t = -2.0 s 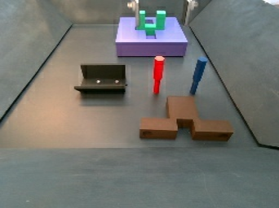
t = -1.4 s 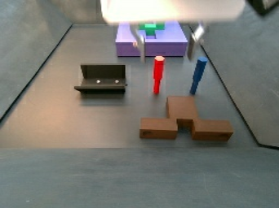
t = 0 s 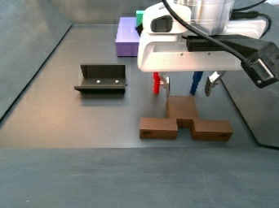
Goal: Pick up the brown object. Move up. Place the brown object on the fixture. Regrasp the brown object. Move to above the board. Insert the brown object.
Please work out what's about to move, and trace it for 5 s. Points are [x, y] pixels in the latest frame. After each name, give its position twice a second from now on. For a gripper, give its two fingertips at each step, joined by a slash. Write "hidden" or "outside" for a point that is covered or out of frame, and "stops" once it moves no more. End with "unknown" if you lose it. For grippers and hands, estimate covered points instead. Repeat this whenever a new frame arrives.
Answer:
brown T-shaped block: [185, 121] [185, 121] [185, 121] [185, 121] [185, 121] [185, 121] [187, 120] [188, 120] [190, 114] [193, 108] [180, 98]
gripper: [166, 93]/[203, 93] [162, 96]/[198, 97] [161, 98]/[197, 99] [161, 101]/[196, 103] [161, 104]/[195, 105] [170, 104]/[186, 105] [172, 103]/[188, 104] [173, 104]/[189, 105] [174, 106]/[190, 107] [177, 90]/[194, 90] [163, 80]/[181, 81]

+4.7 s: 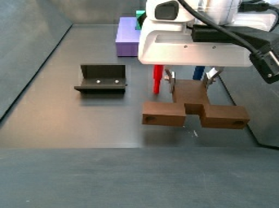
brown T-shaped block: [194, 106] [171, 93] [149, 80] [130, 71] [115, 67] [99, 62] [90, 57] [87, 54] [91, 61] [97, 66] [103, 71]
gripper: [176, 89]/[194, 90] [154, 71]/[172, 73] [136, 56]/[155, 58] [120, 51]/[139, 52] [103, 43]/[122, 45] [89, 35]/[108, 38] [84, 31]/[102, 35] [80, 29]/[96, 33] [89, 40]/[104, 44] [94, 50]/[108, 52] [85, 48]/[117, 52]

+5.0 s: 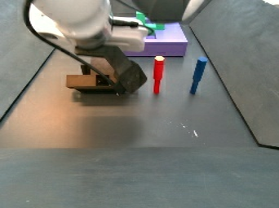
gripper: [85, 48]/[117, 52] [80, 41]/[114, 45] [75, 42]/[110, 45] [76, 46]/[112, 48] [87, 41]/[122, 42] [81, 36]/[116, 37] [79, 45]/[113, 45] [87, 53]/[120, 52] [89, 57]/[121, 57] [90, 55]/[122, 56] [91, 57]/[122, 58]

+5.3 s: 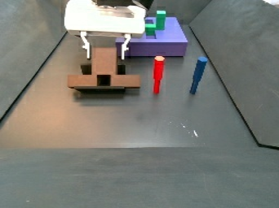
brown T-shaped block: [104, 71] [104, 70] [104, 69] [101, 55] [95, 23] hidden hidden hidden hidden hidden hidden
gripper: [89, 59]/[121, 60] [99, 59]/[113, 59] [98, 58]/[112, 59] [98, 57]/[113, 58] [90, 20]/[107, 22] outside outside outside outside outside outside

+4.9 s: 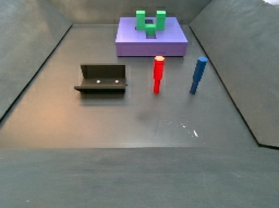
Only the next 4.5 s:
brown T-shaped block: hidden hidden hidden hidden [152, 1] [151, 3] [152, 7] [152, 11] [151, 16] [150, 21]
gripper: outside outside outside outside outside outside outside outside [149, 2]/[150, 5] [147, 4]/[149, 7]

